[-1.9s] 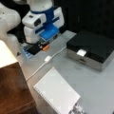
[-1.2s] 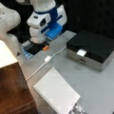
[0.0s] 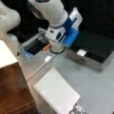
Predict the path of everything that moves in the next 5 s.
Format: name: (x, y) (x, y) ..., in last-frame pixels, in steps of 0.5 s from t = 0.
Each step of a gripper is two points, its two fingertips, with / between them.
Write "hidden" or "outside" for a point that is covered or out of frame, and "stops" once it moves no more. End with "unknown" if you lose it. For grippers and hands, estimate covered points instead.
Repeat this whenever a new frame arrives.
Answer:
black box lid with grey lining and white tab: (93, 43) (93, 43) (93, 43) (93, 43) (93, 43) (93, 43) (93, 43) (93, 43) (93, 43) (93, 41) (94, 37)
gripper: (68, 46)/(76, 34) (71, 51)/(79, 38) (76, 55)/(82, 41) (80, 58)/(85, 45) (81, 59)/(85, 45) (81, 58)/(84, 44) (80, 58)/(84, 45) (81, 55)/(83, 49) (84, 52)/(84, 51) (83, 47)/(83, 46) (84, 40)/(85, 39)

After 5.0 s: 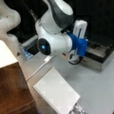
black box lid with grey lining and white tab: (94, 37) (95, 34) (96, 29) (97, 27) (99, 25) (101, 23) (102, 22) (103, 22) stops
gripper: (84, 40)/(85, 39) (86, 34)/(86, 32) (89, 25)/(89, 23) (91, 21)/(91, 19) (94, 16)/(95, 15) (99, 12)/(99, 11) (104, 10)/(104, 9) (106, 15)/(109, 3) (108, 15)/outside (108, 13)/outside (103, 14)/outside

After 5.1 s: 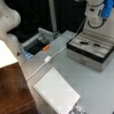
gripper: (101, 15)/outside (94, 20)/(100, 5) (81, 29)/(88, 18) (68, 33)/(76, 24) (51, 40)/(61, 32) (45, 41)/(55, 33) (41, 40)/(51, 33) (39, 40)/(48, 33) (42, 38)/(47, 34) (43, 39)/(44, 38) (45, 41)/(45, 41)

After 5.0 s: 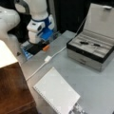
gripper: (45, 41)/(45, 41) (47, 45)/(47, 45) (47, 46)/(47, 46) (49, 50)/(49, 50) (48, 56)/(48, 56) (48, 58)/(48, 58) (49, 57)/(49, 57) (51, 55)/(51, 55) (50, 54)/(50, 54) (48, 52)/(48, 52) (47, 51)/(47, 51)

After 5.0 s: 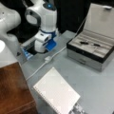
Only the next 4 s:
gripper: (47, 51)/(47, 51) (44, 48)/(44, 48) (44, 47)/(45, 46) (39, 46)/(46, 39) (40, 45)/(49, 37) (45, 46)/(55, 38) (49, 46)/(59, 37) (51, 48)/(62, 40) (52, 50)/(63, 41)

